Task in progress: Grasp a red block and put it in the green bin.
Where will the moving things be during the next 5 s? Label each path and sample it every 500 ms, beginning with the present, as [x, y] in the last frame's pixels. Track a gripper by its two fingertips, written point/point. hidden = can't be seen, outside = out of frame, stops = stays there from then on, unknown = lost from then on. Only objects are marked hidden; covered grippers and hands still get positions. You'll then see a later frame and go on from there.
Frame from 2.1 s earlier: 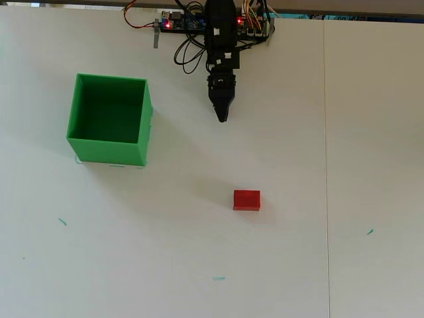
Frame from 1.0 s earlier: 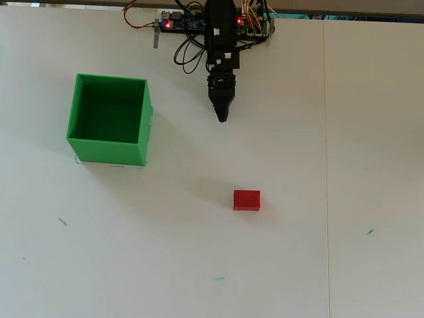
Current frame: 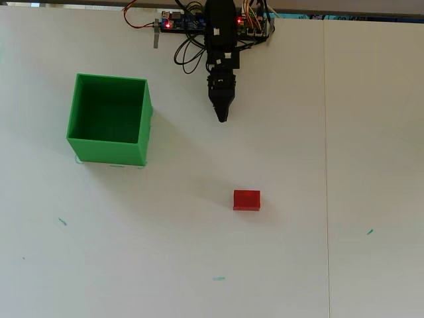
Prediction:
black gripper: [222, 121]/[224, 121] [222, 121]/[224, 121] [222, 129]/[224, 128] [222, 136]/[225, 134] [230, 166]/[231, 164] [221, 182]/[222, 178] [232, 190]/[233, 180] [237, 197]/[239, 182] [234, 206]/[237, 187] [242, 207]/[243, 189] [248, 211]/[249, 192]

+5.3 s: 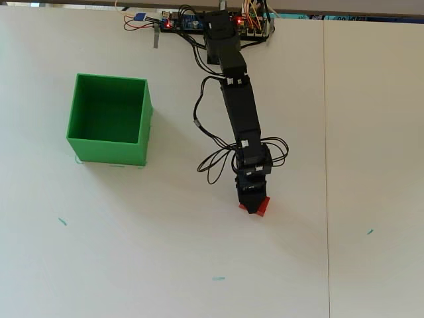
red block: [254, 203] [255, 201] [254, 196] [245, 185] [188, 153] [140, 101] [115, 91] [104, 118] [108, 117] stops
black gripper: [252, 213]/[252, 193] [251, 215]/[251, 193] [245, 210]/[249, 190] [235, 194]/[244, 179] [177, 155]/[192, 144] [129, 98]/[147, 92] [104, 87]/[122, 81] [89, 84]/[112, 79] [107, 83]/[128, 79] [180, 59]/[189, 53] [199, 71]/[206, 64]

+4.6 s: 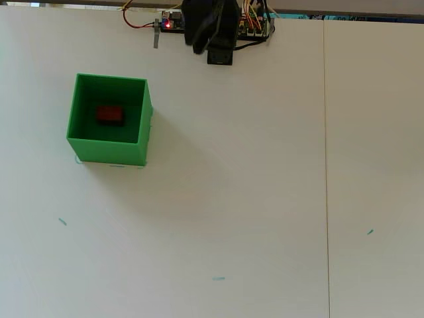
black gripper: [197, 53]/[203, 46] [199, 75]/[207, 68] [200, 97]/[211, 89] [206, 111]/[217, 104] [216, 120]/[224, 113] [220, 122]/[227, 117] [218, 122]/[226, 117] [214, 121]/[222, 116] stops

